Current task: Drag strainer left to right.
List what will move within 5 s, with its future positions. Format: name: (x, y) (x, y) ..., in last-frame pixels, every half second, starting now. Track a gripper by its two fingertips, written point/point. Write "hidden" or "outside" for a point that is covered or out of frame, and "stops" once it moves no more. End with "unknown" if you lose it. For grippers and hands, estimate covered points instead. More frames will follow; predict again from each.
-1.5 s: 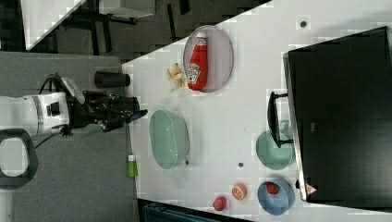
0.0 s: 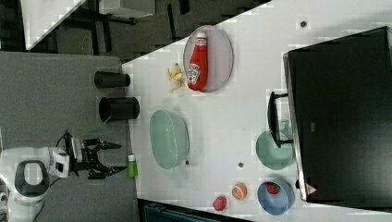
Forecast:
green oval strainer: (169, 139) (169, 139) (169, 139) (170, 139) (170, 139) (172, 139) (181, 137) (195, 136) (209, 135) (226, 136) (229, 135)
black robot gripper: (121, 146)/(127, 167) (144, 137)/(148, 157) (163, 129)/(166, 149) (169, 126)/(172, 147) (175, 123)/(178, 145) (178, 124)/(180, 150) (187, 123)/(187, 149) (203, 120)/(203, 148) (219, 116)/(219, 146) (237, 116)/(237, 147) (241, 115)/(241, 146)

